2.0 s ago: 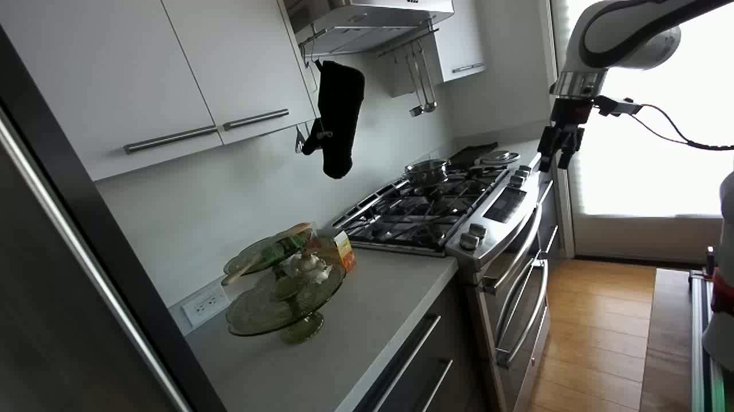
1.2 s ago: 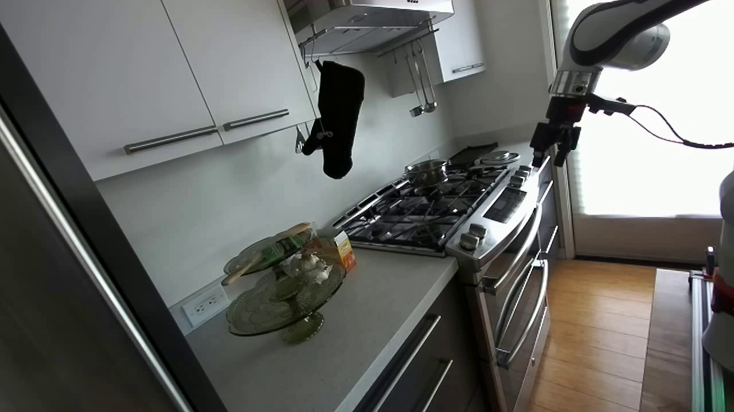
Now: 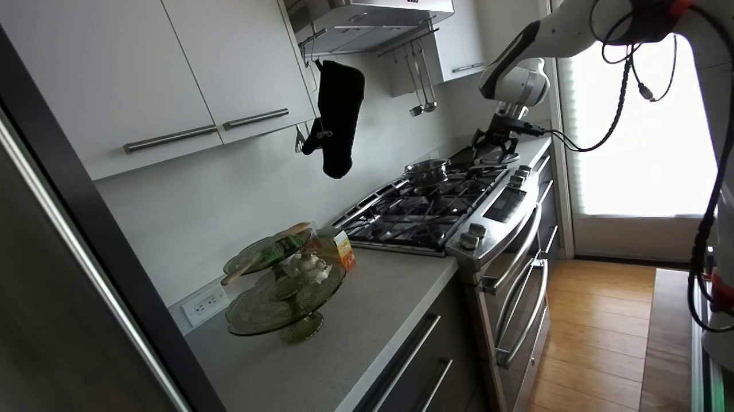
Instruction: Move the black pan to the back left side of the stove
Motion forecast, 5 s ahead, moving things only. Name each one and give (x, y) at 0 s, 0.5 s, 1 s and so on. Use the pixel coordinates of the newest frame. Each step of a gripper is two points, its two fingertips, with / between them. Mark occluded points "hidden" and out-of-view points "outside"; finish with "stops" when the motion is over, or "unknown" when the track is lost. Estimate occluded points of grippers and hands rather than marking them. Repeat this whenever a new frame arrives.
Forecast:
gripper: (498, 164)/(475, 160) (492, 166)/(471, 164) (489, 161)/(467, 162) (485, 166)/(464, 169) (484, 170)/(464, 174) (484, 173)/(464, 176) (485, 174)/(466, 178) (483, 176)/(466, 179) (477, 177)/(471, 178) (475, 177)/(471, 178) (470, 168)/(465, 168)

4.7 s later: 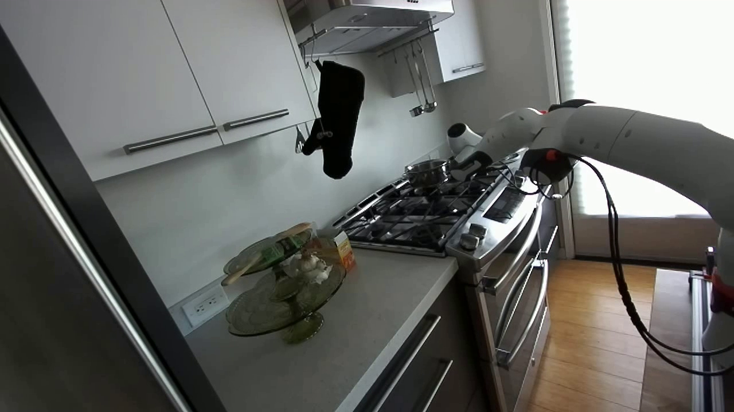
small black pan: (456, 174) (454, 165) (457, 163) (460, 160) (463, 158) (463, 159) (458, 161) (416, 176) (403, 181) (398, 184) (385, 187)
gripper: (473, 174)/(469, 175) (469, 165)/(464, 166) (472, 156)/(468, 158) (474, 153)/(470, 155) (478, 157)/(475, 158) (477, 164)/(473, 166) (477, 165)/(473, 167) (423, 178)/(420, 181) (415, 182)/(412, 184) (406, 184)/(403, 186) (393, 188)/(389, 190)

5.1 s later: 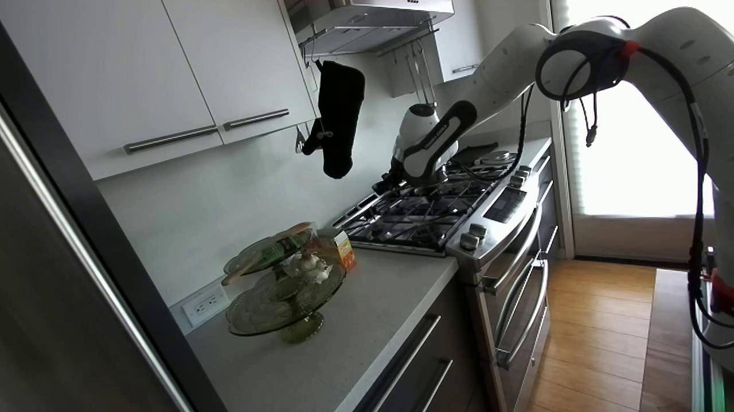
small black pan: (385, 187) (384, 194) (379, 203) (378, 209) stops
gripper: (394, 187)/(390, 189) (391, 196)/(387, 198) (384, 209)/(380, 210) (383, 212)/(378, 214) (382, 218)/(378, 220) (382, 219)/(378, 221) (384, 215)/(371, 220) (393, 206)/(375, 216) (404, 197)/(388, 209) (421, 192)/(407, 205) (437, 194)/(421, 207)

